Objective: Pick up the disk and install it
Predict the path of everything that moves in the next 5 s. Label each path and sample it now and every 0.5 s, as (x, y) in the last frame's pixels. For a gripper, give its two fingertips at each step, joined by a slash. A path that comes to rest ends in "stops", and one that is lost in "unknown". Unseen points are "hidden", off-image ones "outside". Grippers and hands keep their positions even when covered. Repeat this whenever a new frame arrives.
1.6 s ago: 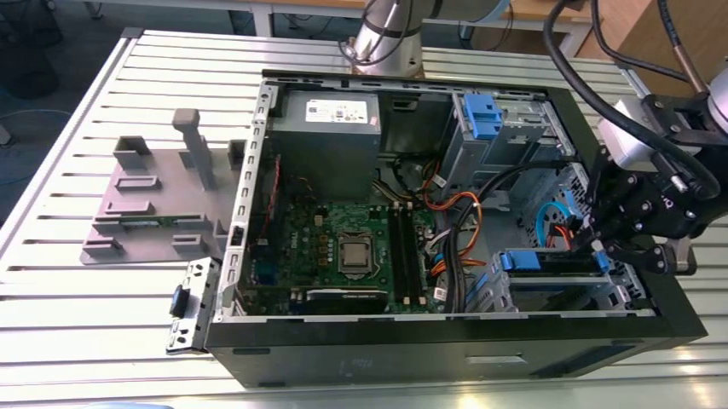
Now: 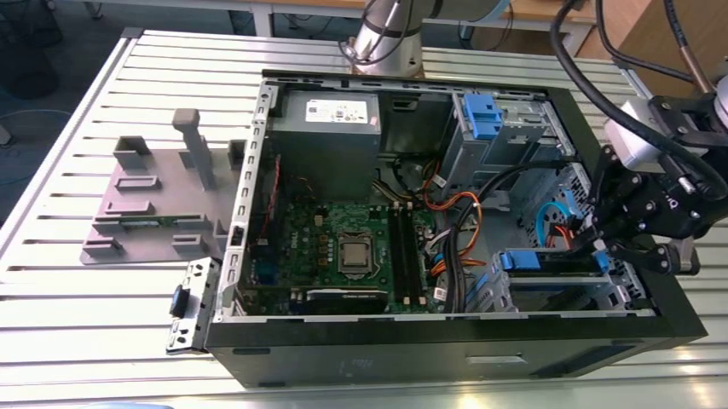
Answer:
gripper: (584, 246)/(584, 247) (589, 245)/(589, 246) (594, 245)/(594, 246) (598, 245)/(598, 246) (602, 245)/(602, 246) (605, 245)/(606, 246) (608, 245)/(608, 246) (610, 245)/(610, 246) stops

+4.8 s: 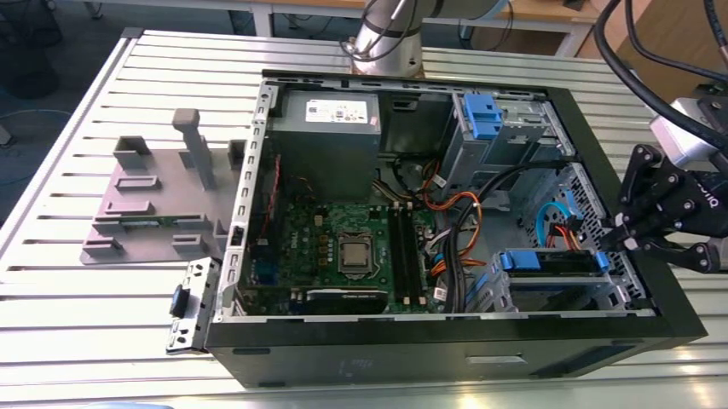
gripper: (613, 245)/(614, 246) (615, 245)/(615, 245) (615, 245)/(616, 245) (616, 244)/(617, 245) (617, 243)/(617, 244) (619, 242)/(619, 243) (621, 240)/(621, 241) (625, 237)/(626, 237) (628, 234)/(629, 234) (621, 234)/(621, 234) (612, 233)/(612, 234)

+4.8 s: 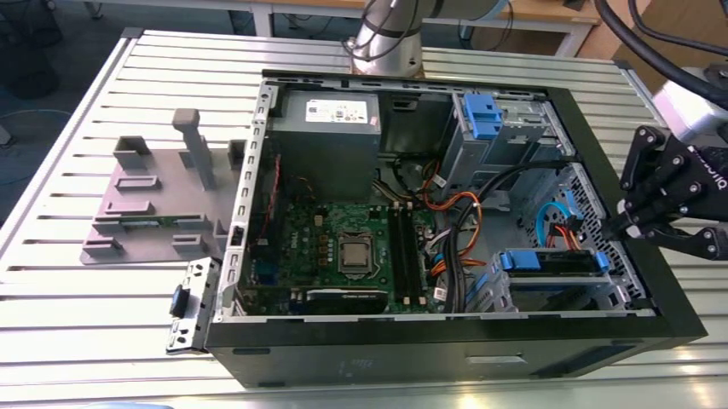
gripper: (614, 233)/(614, 234) (611, 232)/(611, 233) (611, 232)/(611, 232) (611, 232)/(611, 232) (611, 231)/(611, 232) (608, 225)/(614, 239) (605, 214)/(620, 249) (602, 214)/(617, 249) (593, 213)/(608, 248) (586, 208)/(601, 242) (580, 209)/(594, 243)

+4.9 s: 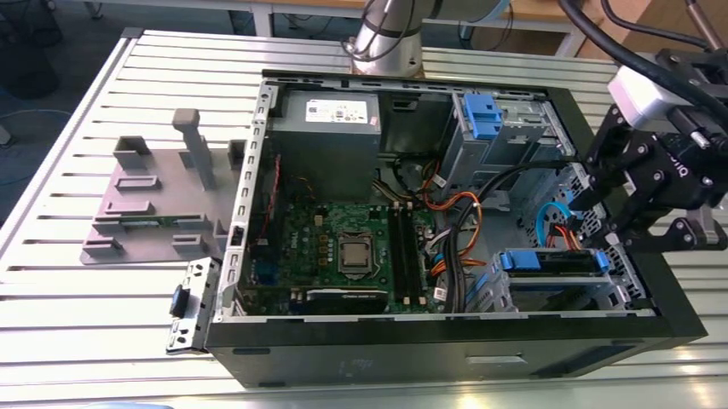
gripper: (580, 208)/(595, 243) (577, 211)/(592, 245) (574, 215)/(588, 249) (571, 218)/(585, 251) (572, 218)/(585, 251) (574, 225)/(581, 244) (576, 232)/(578, 237) (576, 232)/(578, 237) (574, 235)/(576, 240) (573, 240)/(575, 245) (572, 241)/(575, 247)

